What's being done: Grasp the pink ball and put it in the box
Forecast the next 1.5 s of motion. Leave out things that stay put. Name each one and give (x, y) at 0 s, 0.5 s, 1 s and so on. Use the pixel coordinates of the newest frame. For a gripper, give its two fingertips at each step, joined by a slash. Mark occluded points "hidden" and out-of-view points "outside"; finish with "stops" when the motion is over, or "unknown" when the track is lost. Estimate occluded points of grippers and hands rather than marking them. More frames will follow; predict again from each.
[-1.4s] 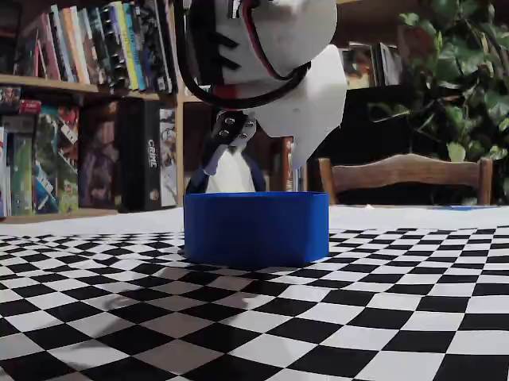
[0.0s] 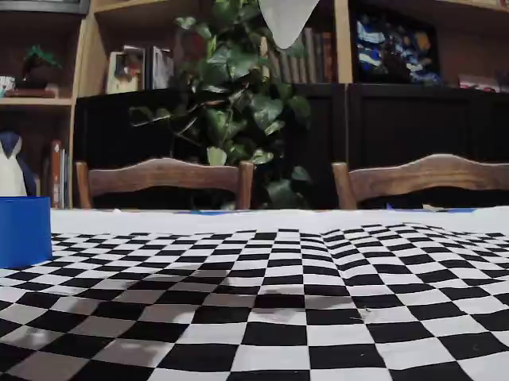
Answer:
white robot gripper: (284, 48)/(282, 43) (287, 83)/(286, 77) (290, 146)/(288, 137) (292, 216)/(290, 204)

